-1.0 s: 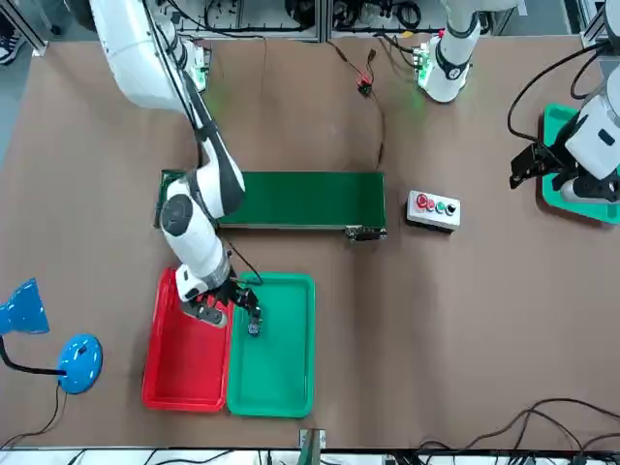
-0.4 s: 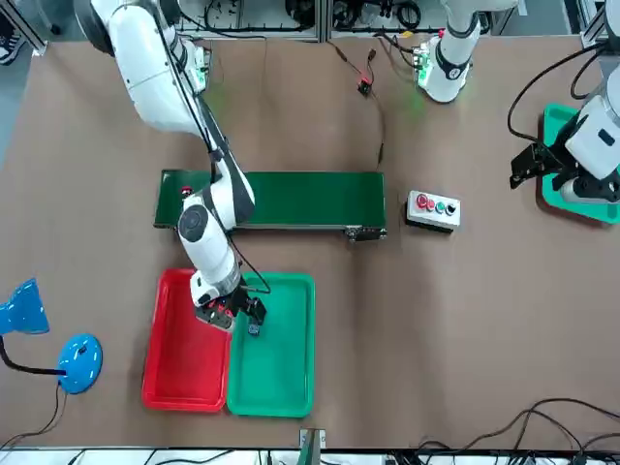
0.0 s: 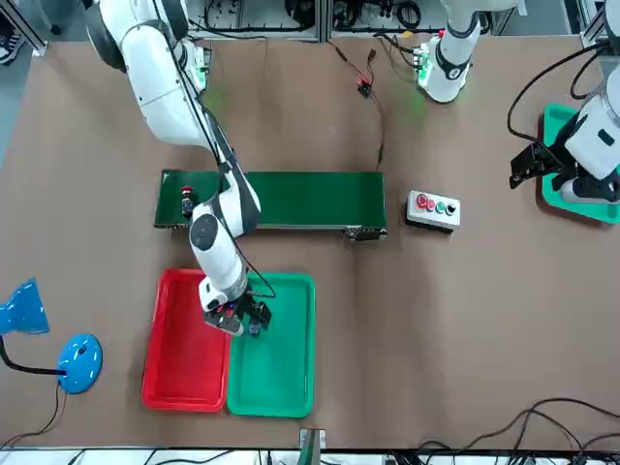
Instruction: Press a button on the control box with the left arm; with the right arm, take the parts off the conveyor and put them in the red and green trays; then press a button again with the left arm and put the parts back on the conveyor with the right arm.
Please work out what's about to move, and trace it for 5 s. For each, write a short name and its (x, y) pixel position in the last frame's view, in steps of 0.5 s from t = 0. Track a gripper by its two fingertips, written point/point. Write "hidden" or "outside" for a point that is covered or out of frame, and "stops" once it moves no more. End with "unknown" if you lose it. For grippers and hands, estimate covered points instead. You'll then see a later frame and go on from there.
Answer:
green-capped push button: (255, 325) (255, 325) (257, 325) (260, 325) (261, 323) (259, 317) (263, 288) (283, 237) (305, 208) (312, 201) (312, 201)
left gripper: (265, 327)/(235, 317) (269, 327)/(241, 319) (269, 327)/(246, 321) (268, 327)/(251, 322) (267, 325)/(253, 321) (265, 319)/(252, 315) (269, 291)/(255, 285) (290, 239)/(275, 235) (313, 210)/(299, 206) (320, 202)/(305, 200) (322, 203)/(304, 200)

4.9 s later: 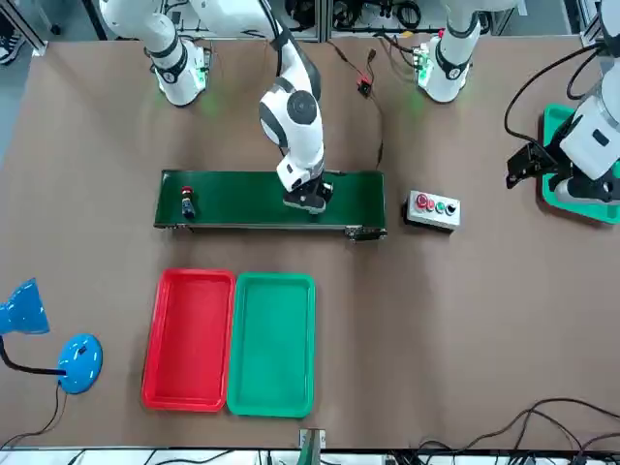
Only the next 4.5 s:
left gripper: (321, 202)/(305, 200) (326, 205)/(300, 200) (308, 232)/(272, 226) (258, 265)/(217, 257) (183, 276)/(136, 266) (118, 258)/(70, 245) (94, 228)/(51, 217) (71, 197)/(29, 188) (66, 197)/(21, 195) (69, 200)/(23, 197)

